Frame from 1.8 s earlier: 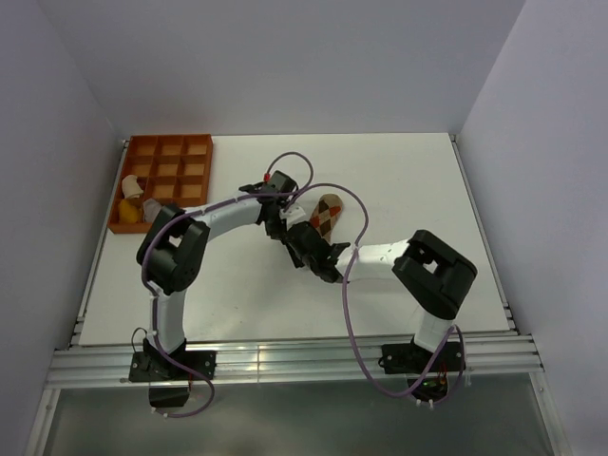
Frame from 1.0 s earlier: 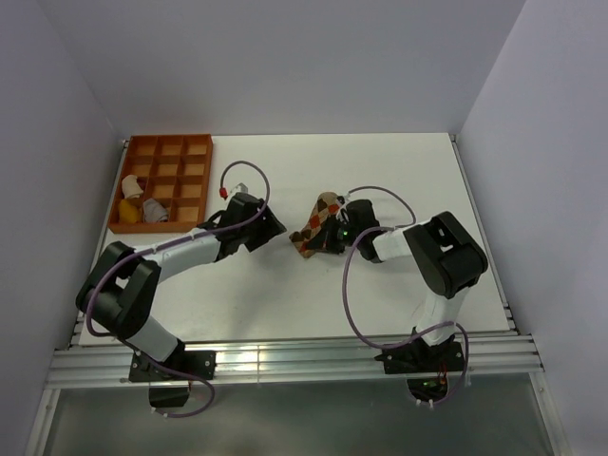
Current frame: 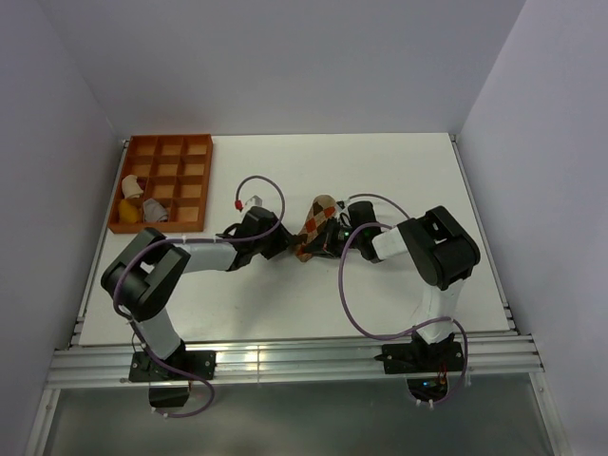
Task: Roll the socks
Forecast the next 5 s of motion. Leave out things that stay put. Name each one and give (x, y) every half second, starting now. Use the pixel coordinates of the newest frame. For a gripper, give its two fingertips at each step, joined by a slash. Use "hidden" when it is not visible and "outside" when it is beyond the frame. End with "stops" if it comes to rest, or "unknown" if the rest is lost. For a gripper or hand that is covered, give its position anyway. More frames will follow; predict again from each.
brown argyle sock: (316, 228) (313, 229) (308, 231) (307, 234) (307, 236) (309, 234) (312, 232) (313, 232) (313, 232) (310, 233) (306, 234)
robot's left gripper: (285, 246)/(295, 240) (291, 242)/(291, 242) (285, 244)/(285, 244) (283, 247)/(283, 247) (284, 247)/(284, 247) (285, 245)/(285, 245) (286, 245)/(286, 245) (287, 245)/(287, 245) (284, 243)/(284, 243) (267, 241)/(283, 235) (242, 235)/(262, 222)
robot's right gripper: (305, 251)/(305, 251) (306, 248)/(306, 248) (310, 216)/(317, 217) (314, 215)/(322, 216) (319, 219)/(328, 218) (291, 259)/(305, 248) (281, 263)/(294, 250) (283, 261)/(295, 250) (286, 256)/(294, 249) (292, 249)/(292, 249) (291, 248)/(291, 248)

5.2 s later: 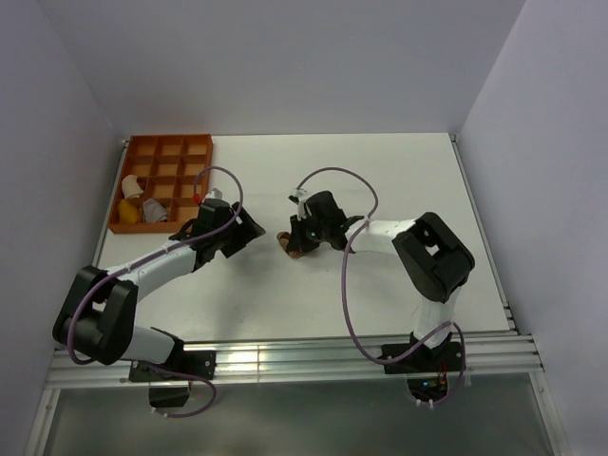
robot's left gripper: (245, 243)/(263, 230) (263, 244)/(279, 232) (270, 250)/(285, 239) (274, 247)/(286, 238) (279, 245)/(285, 240) (283, 241)/(285, 240) (282, 240)/(285, 239) (284, 239)/(286, 238) (284, 239)/(287, 239) (283, 238)/(285, 237) (264, 242)/(283, 232)
robot's right gripper: (289, 248)/(289, 248) (287, 250)/(287, 250) (288, 251)/(288, 251) (290, 251)/(290, 251) (292, 251)/(292, 251) (294, 248)/(297, 249) (301, 250)/(313, 245) (289, 261)/(303, 248) (286, 263)/(299, 250) (295, 256)/(295, 256) (297, 254)/(297, 254)

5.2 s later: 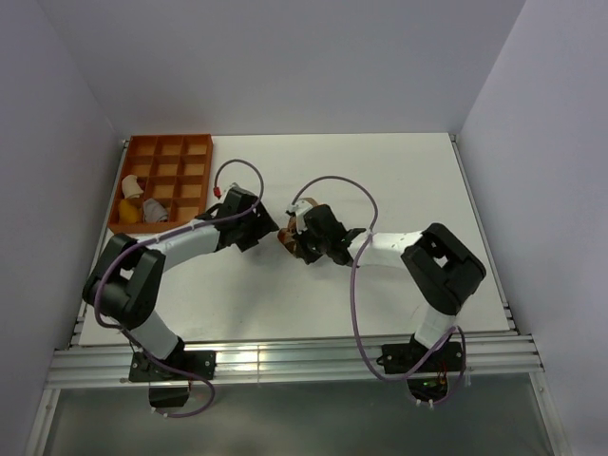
brown argyle sock: (299, 229) (293, 232) (289, 233) (288, 232) (288, 232) (288, 232) (289, 230) (288, 229) (284, 229) (277, 238) (271, 244)
robot's left gripper: (258, 241)/(277, 227) (258, 247)/(275, 233) (263, 247)/(278, 234) (267, 246)/(275, 238) (273, 242)/(273, 241) (273, 240)/(274, 240) (275, 240)/(275, 240) (275, 239)/(276, 239) (258, 242)/(275, 232) (228, 245)/(246, 228) (237, 261)/(253, 247)
robot's right gripper: (299, 253)/(299, 253) (288, 254)/(288, 254) (288, 258)/(288, 258) (288, 258)/(288, 258) (288, 255)/(293, 253) (280, 256)/(292, 243) (277, 263)/(289, 247) (282, 256)/(287, 249) (281, 255)/(281, 255) (274, 261)/(274, 260) (270, 262)/(271, 262)

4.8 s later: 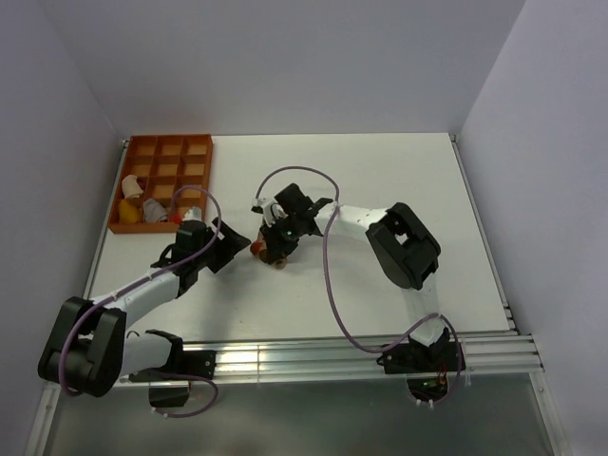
brown argyle sock: (272, 244) (271, 242) (271, 242) (271, 242) (277, 242) (284, 237) (284, 236) (284, 234) stops
robot's left gripper: (233, 255)/(248, 241) (246, 262)/(260, 248) (250, 259)/(262, 245) (252, 255)/(263, 242) (261, 246)/(262, 245) (268, 239)/(270, 238) (268, 237)/(270, 237) (268, 237)/(270, 237) (268, 237)/(270, 237) (264, 239)/(272, 235) (237, 241)/(255, 228)
robot's right gripper: (269, 262)/(271, 261) (270, 263)/(271, 262) (269, 262)/(270, 262) (270, 262)/(271, 262) (272, 261)/(273, 261) (285, 255)/(294, 251) (276, 251)/(289, 239) (270, 255)/(283, 242) (270, 253)/(280, 243) (276, 247)/(277, 247) (275, 245)/(276, 244)

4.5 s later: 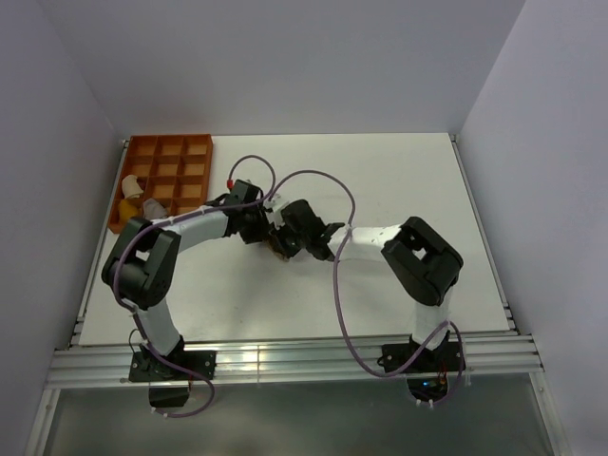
brown argyle sock: (282, 235) (280, 232) (279, 230) (280, 230) (282, 229) (283, 229) (284, 229) (285, 228) (284, 226) (278, 227) (270, 238)
robot's left gripper: (263, 239)/(272, 235) (237, 241)/(255, 228) (248, 249)/(261, 236) (258, 242)/(269, 230) (265, 237)/(271, 231) (268, 232)/(274, 228) (269, 232)/(275, 228) (269, 232)/(276, 228) (269, 232)/(276, 228) (263, 236)/(277, 226) (238, 247)/(255, 230)
robot's right gripper: (277, 247)/(277, 246) (275, 245)/(276, 244) (275, 244)/(277, 245) (276, 244)/(278, 244) (277, 243)/(279, 244) (285, 238)/(295, 237) (274, 244)/(287, 231) (273, 252)/(285, 237) (274, 249)/(283, 237) (278, 243)/(278, 243) (274, 248)/(275, 247)

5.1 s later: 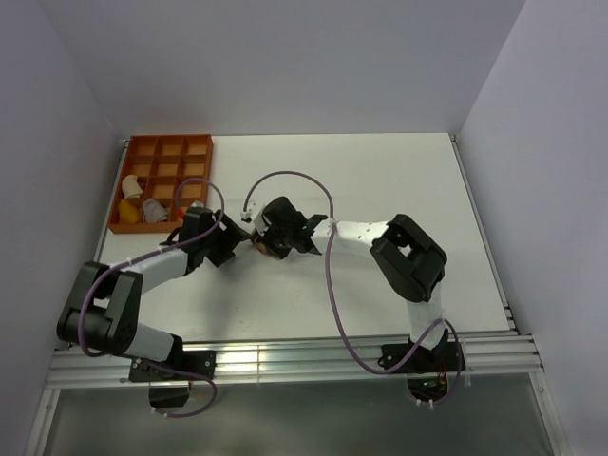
robot's left gripper: (234, 252)/(249, 235) (235, 251)/(248, 236) (245, 212)/(253, 204) (261, 223)/(267, 217) (271, 223)/(278, 218) (274, 224)/(281, 220) (274, 224)/(286, 215) (259, 216)/(277, 200) (242, 250)/(256, 232) (252, 250)/(263, 232) (260, 243)/(264, 236)

